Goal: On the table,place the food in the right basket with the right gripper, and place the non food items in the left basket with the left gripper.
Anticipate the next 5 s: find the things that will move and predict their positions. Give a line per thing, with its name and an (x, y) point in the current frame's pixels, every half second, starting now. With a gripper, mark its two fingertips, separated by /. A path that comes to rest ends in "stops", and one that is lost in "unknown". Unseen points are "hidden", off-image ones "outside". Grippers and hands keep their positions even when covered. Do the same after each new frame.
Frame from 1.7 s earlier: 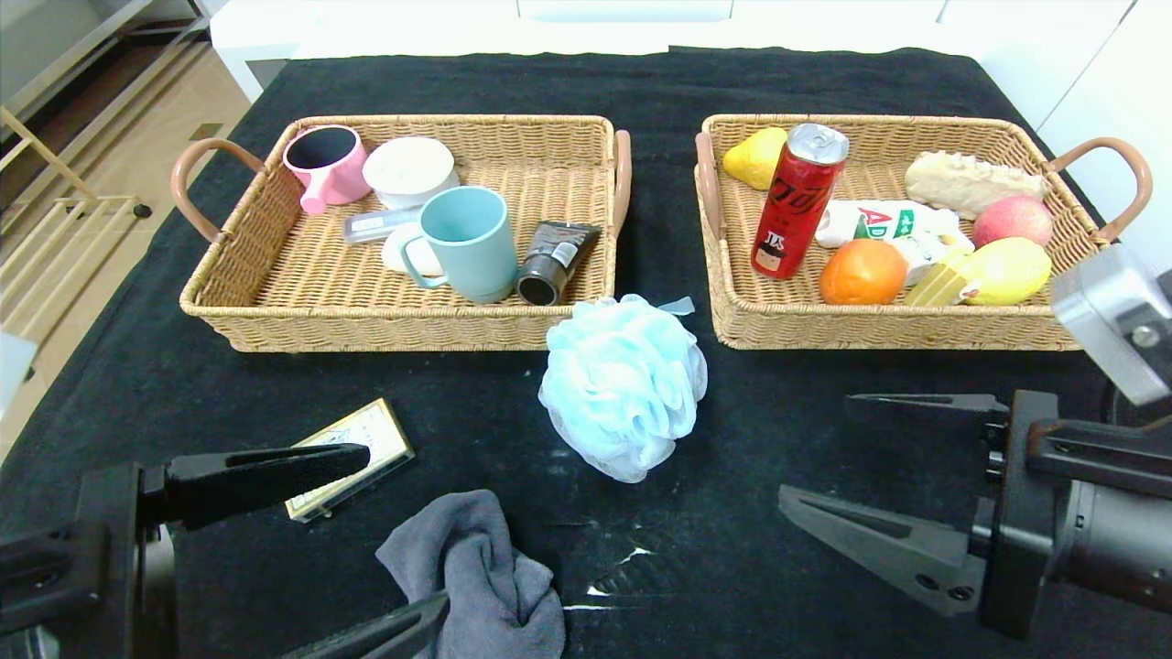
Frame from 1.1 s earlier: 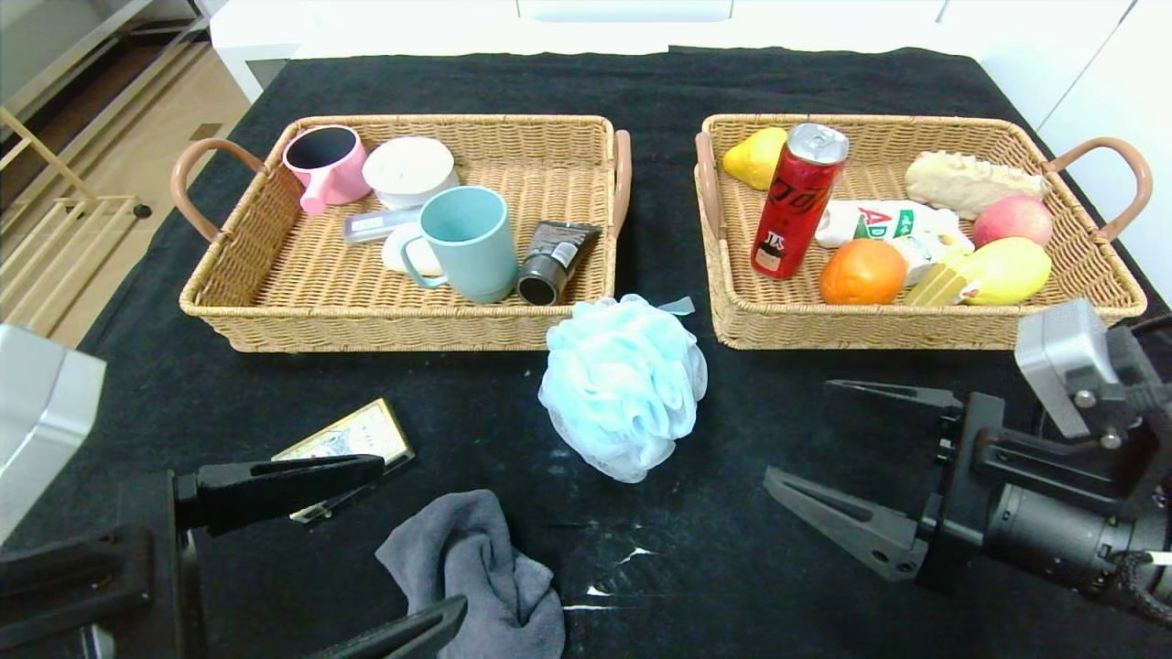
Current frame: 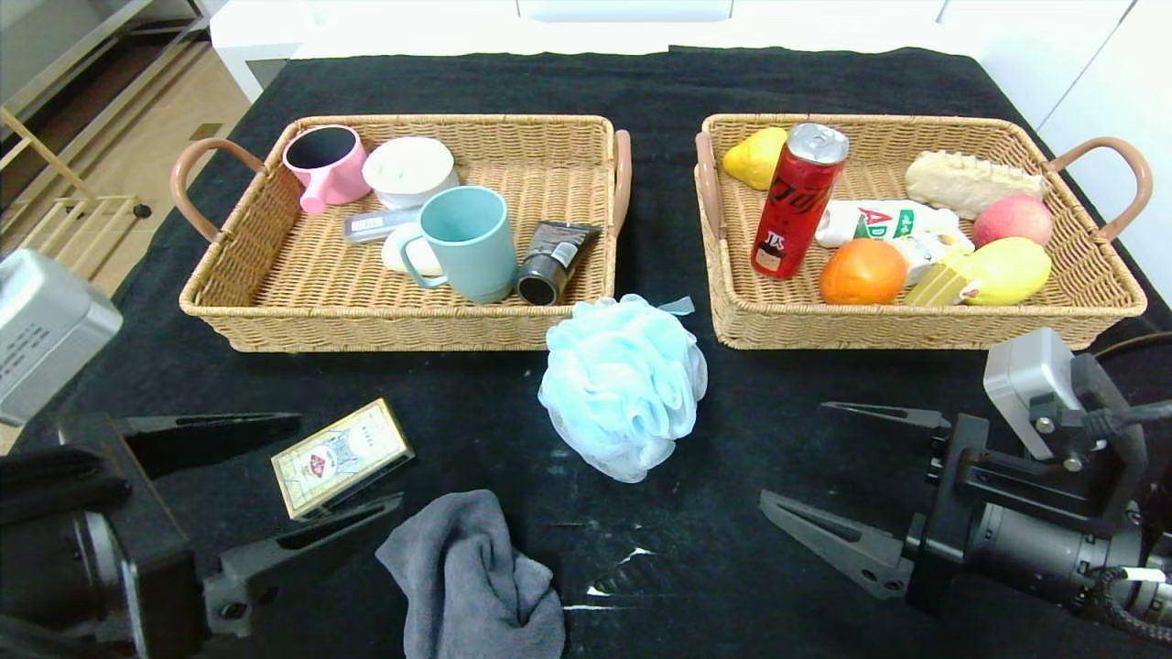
gold card box: (342, 459) (342, 459) (342, 459) (342, 459) (342, 459) (342, 459) (343, 460) (346, 461) (347, 458) (344, 451) (333, 433)
left gripper: (300, 423)/(403, 500) (191, 426)/(274, 532) (240, 430)/(308, 525) (278, 418)/(332, 500) (306, 415)/(361, 485) (317, 420)/(366, 485) (323, 423)/(369, 482) (332, 431)/(373, 480) (335, 434)/(374, 476) (331, 428)/(371, 470) (317, 409)/(362, 446)
right gripper: (820, 405)/(762, 500) (826, 398)/(765, 489) (830, 394)/(767, 483) (830, 392)/(767, 480) (834, 388)/(769, 475) (836, 386)/(770, 471) (835, 386)/(770, 470) (829, 391)/(766, 475) stops

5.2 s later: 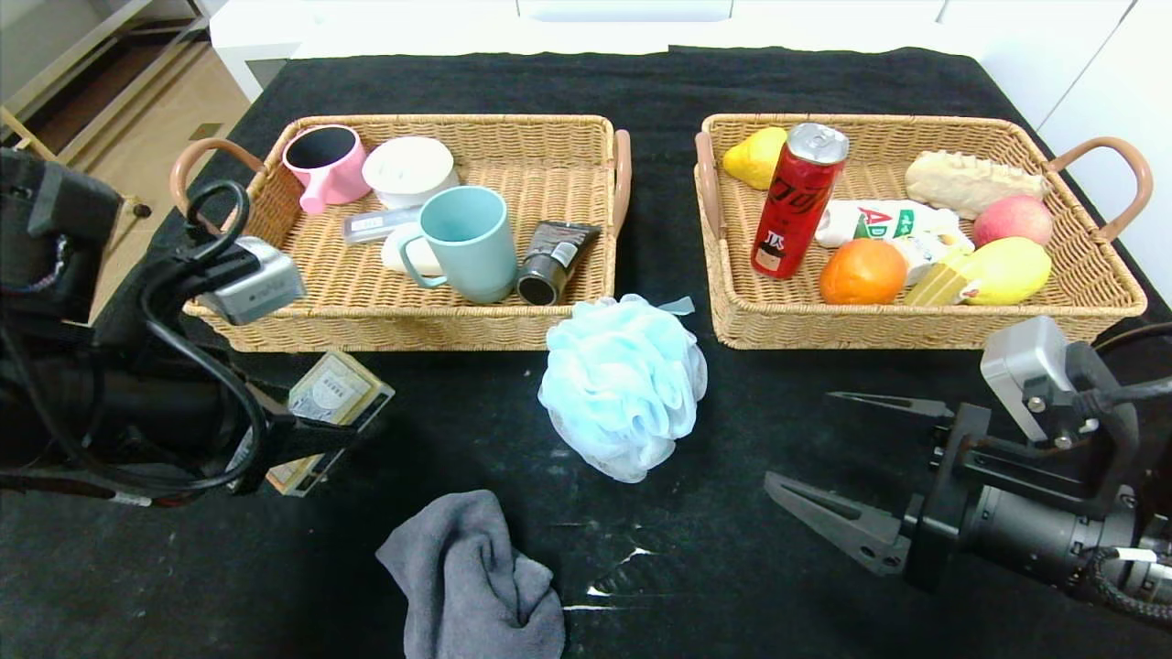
gold card box: (328, 423) (325, 329) (322, 234) (329, 212) (379, 264) (384, 271) stops
left gripper: (310, 399)/(357, 432) (329, 308)/(361, 331) (348, 216)/(364, 231) (353, 194)/(367, 207) (366, 187)/(385, 205) (365, 191)/(382, 208) (355, 263)/(396, 288) (344, 352)/(416, 387) (333, 440)/(435, 486) (352, 493)/(453, 560) (377, 537)/(472, 621)

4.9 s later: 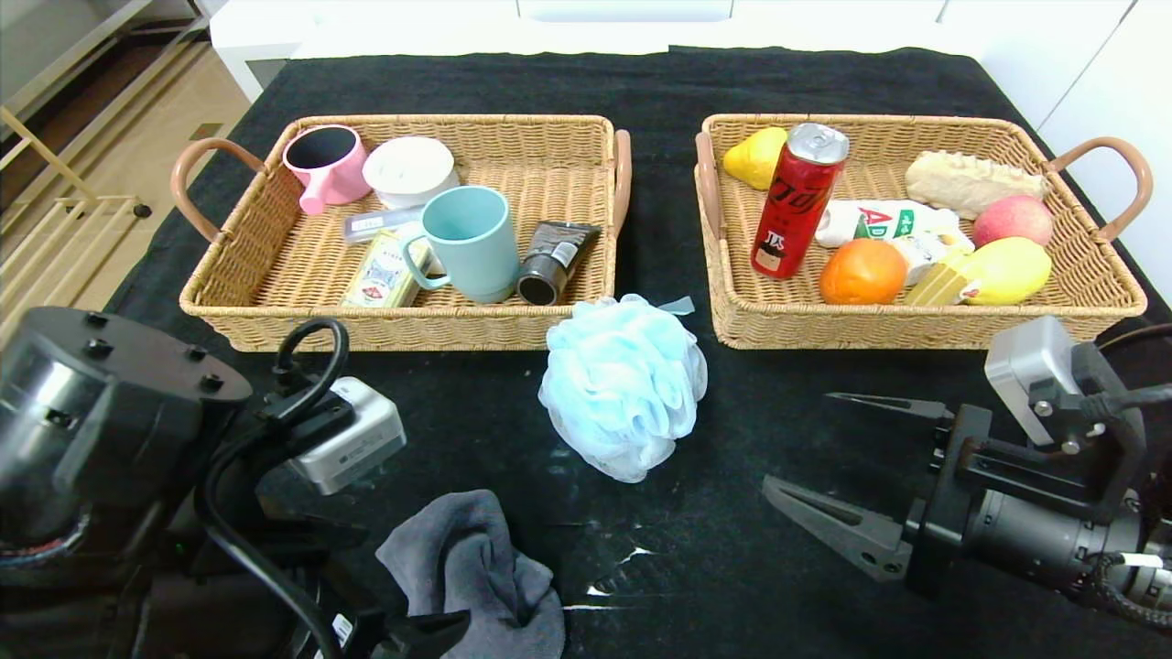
gray cloth: (472, 582) (472, 582) (472, 582) (473, 582) (476, 582) (472, 576) (472, 543) (471, 509) (448, 452) (392, 387) (326, 324)
left gripper: (372, 535)/(469, 621) (410, 553)/(493, 627) (432, 564)/(509, 634) (448, 570)/(516, 626) (465, 583)/(499, 610) (474, 585)/(491, 599) (471, 541)/(488, 555) (469, 498)/(485, 510) (449, 436)/(465, 446) (400, 372)/(413, 379) (331, 308)/(343, 316)

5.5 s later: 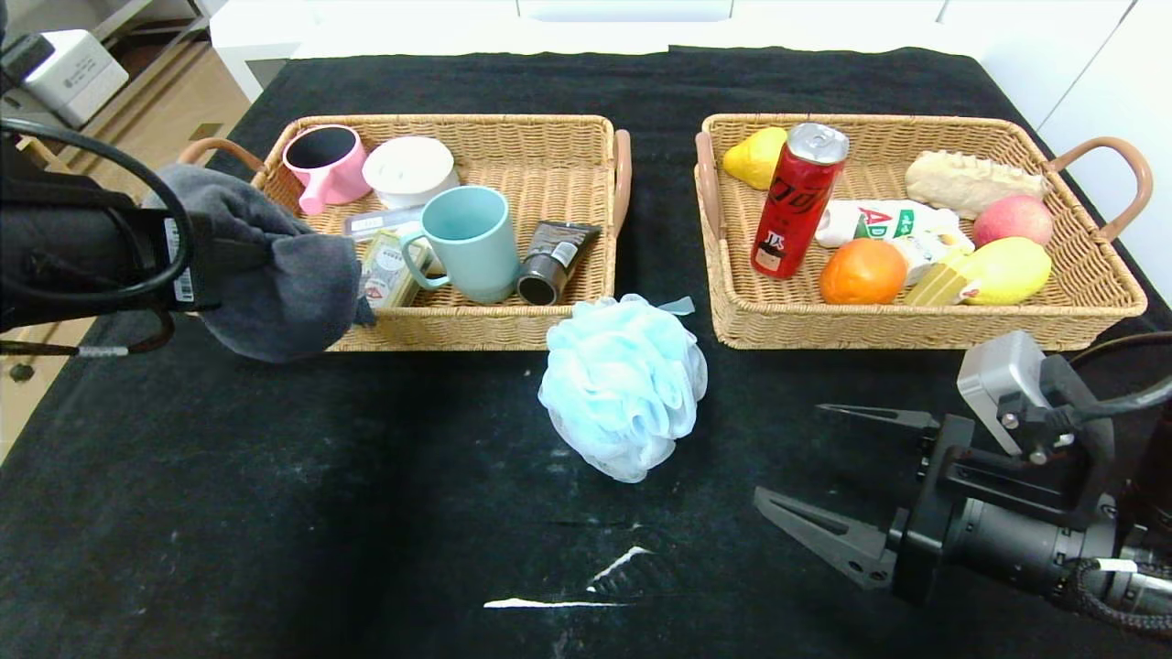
gray cloth: (262, 264) (273, 188) (295, 181) (311, 193) (332, 229) (347, 257) (350, 262) (350, 262) hidden hidden (350, 262)
left gripper: (262, 247)/(273, 254) (269, 165)/(278, 172) (293, 161)/(302, 168) (315, 168)/(328, 178) (330, 172)/(346, 187) (333, 178)/(349, 194) (332, 188)/(349, 204) (381, 211)/(403, 229) (487, 248)/(522, 269) (574, 297)/(617, 328) (610, 339)/(669, 372)
right gripper: (815, 406)/(755, 496) (815, 406)/(755, 494) (815, 405)/(755, 492) (817, 404)/(756, 491) (819, 403)/(756, 491) (820, 402)/(757, 490) (820, 401)/(758, 488) (830, 389)/(768, 475) (851, 364)/(788, 448) (870, 349)/(807, 431) (886, 336)/(821, 416)

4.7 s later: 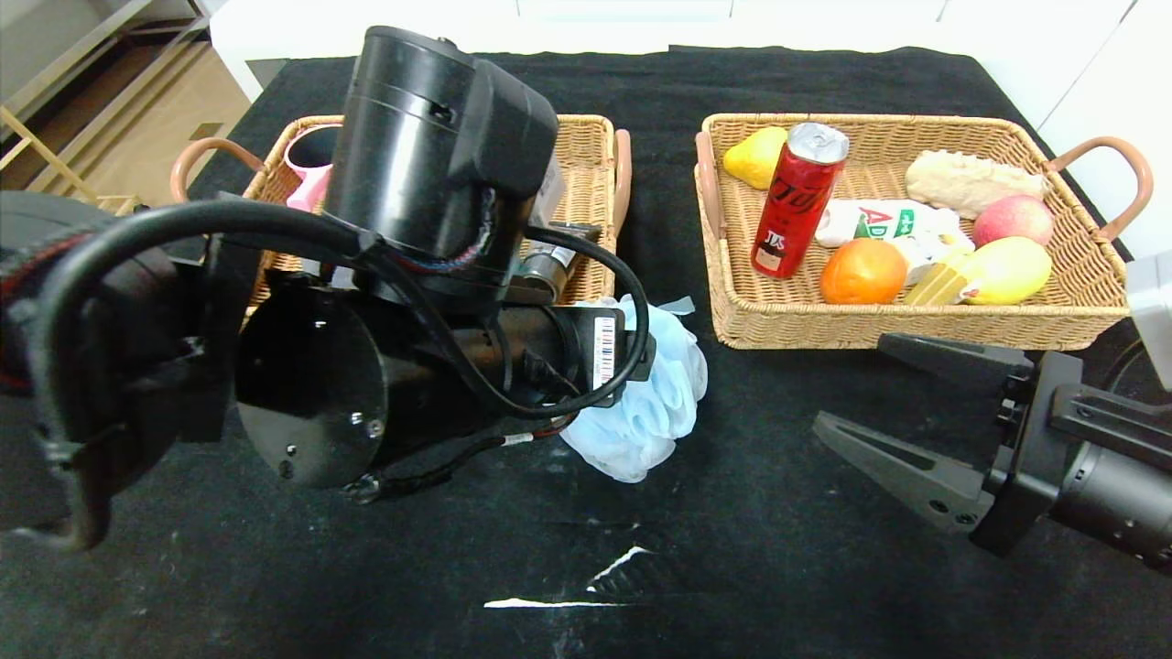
light blue bath pouf: (623, 386) (631, 388) (637, 394) (635, 397) (633, 400) (631, 401) (619, 383) (582, 327) (491, 192) (398, 158) (339, 124)
left gripper: (613, 320)/(659, 357) (608, 353)/(675, 383) (609, 375)/(676, 403) (618, 383)/(668, 405) (627, 391)/(660, 407) (633, 395)/(653, 406) (627, 367)/(645, 377) (598, 302)/(616, 311) (487, 146)/(502, 154) (382, 97)/(395, 104) (319, 68)/(331, 75)
right gripper: (879, 342)/(815, 423) (891, 332)/(825, 411) (895, 328)/(829, 405) (890, 334)/(825, 412) (885, 340)/(820, 418) (880, 345)/(816, 423) (873, 350)/(809, 428) (867, 355)/(802, 433) (861, 359)/(797, 436) stops

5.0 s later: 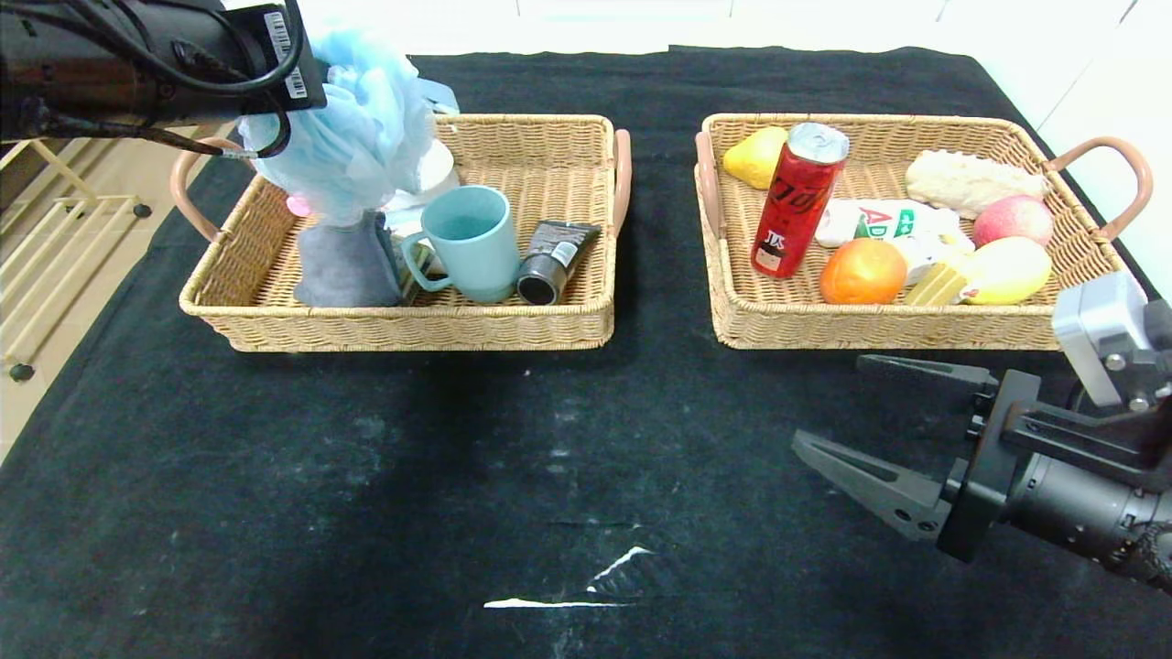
light blue bath pouf: (339, 124) (346, 144) (356, 151) (385, 152) (460, 162) (513, 165) (524, 165) stops
left gripper: (319, 68)/(331, 75) (335, 97)/(348, 104) (351, 104)/(369, 119) (362, 100)/(384, 118) (369, 104)/(393, 122) (378, 131)/(401, 150) (367, 222)/(397, 240) outside outside outside outside
right gripper: (857, 361)/(793, 439) (857, 361)/(793, 438) (857, 361)/(793, 438) (857, 361)/(793, 439) (858, 359)/(794, 438) (862, 356)/(798, 435) (866, 355)/(801, 436) (943, 378)/(879, 462) (1070, 417)/(1008, 502) (1170, 449)/(1112, 535) outside

